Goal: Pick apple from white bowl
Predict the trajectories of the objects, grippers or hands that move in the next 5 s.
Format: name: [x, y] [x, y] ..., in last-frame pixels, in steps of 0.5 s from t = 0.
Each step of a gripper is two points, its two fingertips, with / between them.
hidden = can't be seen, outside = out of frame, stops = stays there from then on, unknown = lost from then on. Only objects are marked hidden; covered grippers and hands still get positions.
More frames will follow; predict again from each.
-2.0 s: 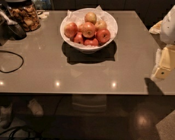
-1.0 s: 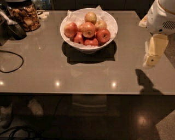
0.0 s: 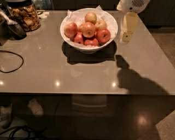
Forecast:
robot gripper: [123, 43]/[118, 9] [120, 41]/[115, 6] [113, 36]/[107, 2] [106, 32]/[100, 0] [103, 29]/[97, 0] [100, 29]/[94, 1] [97, 28]/[92, 2] [96, 30]/[91, 4] [96, 32]/[91, 8] [95, 34]/[91, 12] [95, 36]/[91, 14]

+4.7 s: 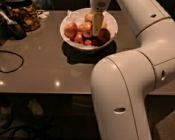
robot gripper: [95, 35]/[91, 13] [94, 36]/[91, 14] [93, 37]/[90, 16] [92, 39]/[89, 17] [92, 39]/[88, 18] [92, 39]/[88, 18] [92, 40]/[87, 19] [91, 40]/[87, 21] [91, 39]/[87, 22] [90, 38]/[88, 23] [90, 38]/[88, 24]

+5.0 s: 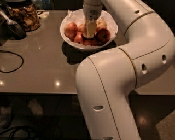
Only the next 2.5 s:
red-yellow apple: [88, 30] [89, 29] [90, 28] [91, 24] [91, 14] [91, 7]
robot gripper: [90, 38]/[88, 24] [90, 37]/[88, 23] [92, 35]/[89, 21] [94, 32]/[91, 16] [94, 22]/[91, 7] [94, 14]/[90, 1]

